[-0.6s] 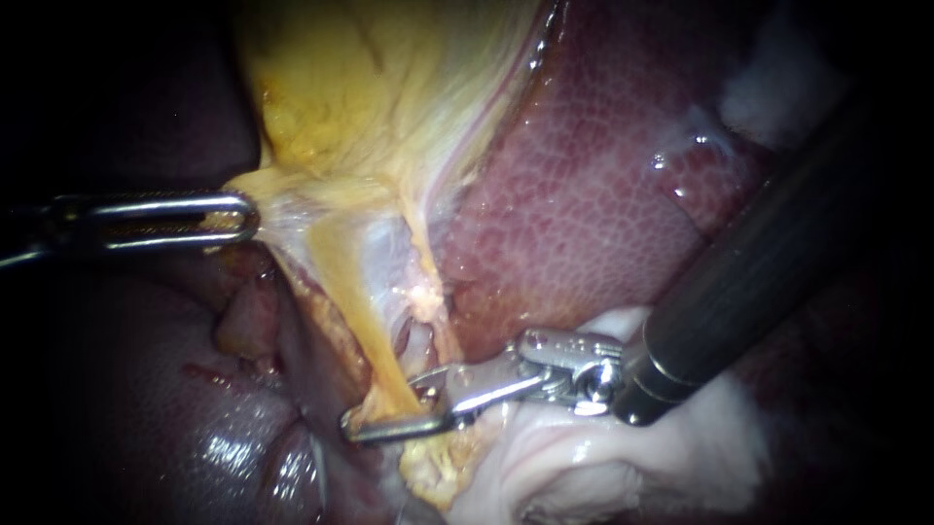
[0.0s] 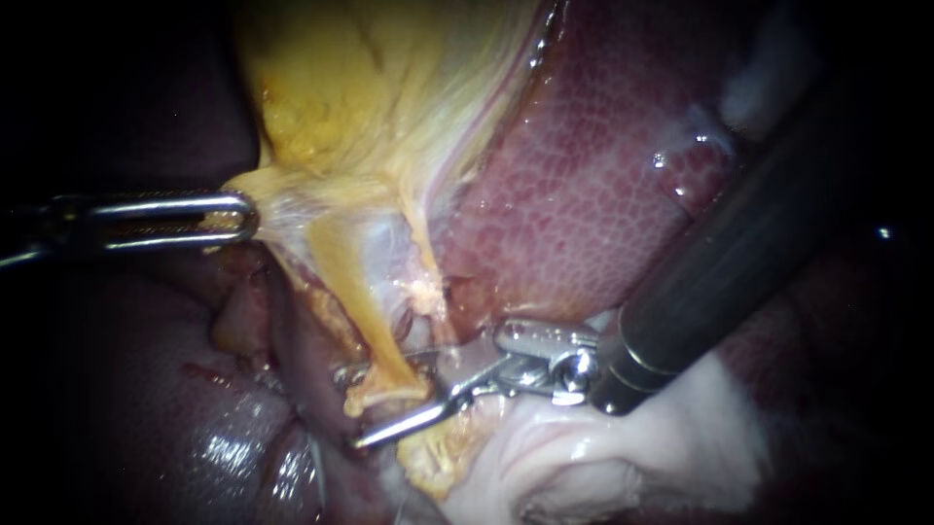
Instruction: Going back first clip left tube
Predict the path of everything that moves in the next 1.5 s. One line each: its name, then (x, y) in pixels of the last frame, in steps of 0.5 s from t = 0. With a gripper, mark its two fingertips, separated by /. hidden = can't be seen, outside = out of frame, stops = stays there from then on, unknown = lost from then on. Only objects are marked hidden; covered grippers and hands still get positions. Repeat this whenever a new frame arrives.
translucent surgical clip: (385, 395) (386, 396) (392, 398) (406, 405)
left gripper: (258, 214)/(255, 225) (257, 214)/(254, 225) (262, 218)/(259, 230) (286, 233)/(283, 245)
right gripper: (336, 375)/(356, 443) (386, 330)/(406, 409) (496, 285)/(519, 368) (569, 257)/(591, 343)

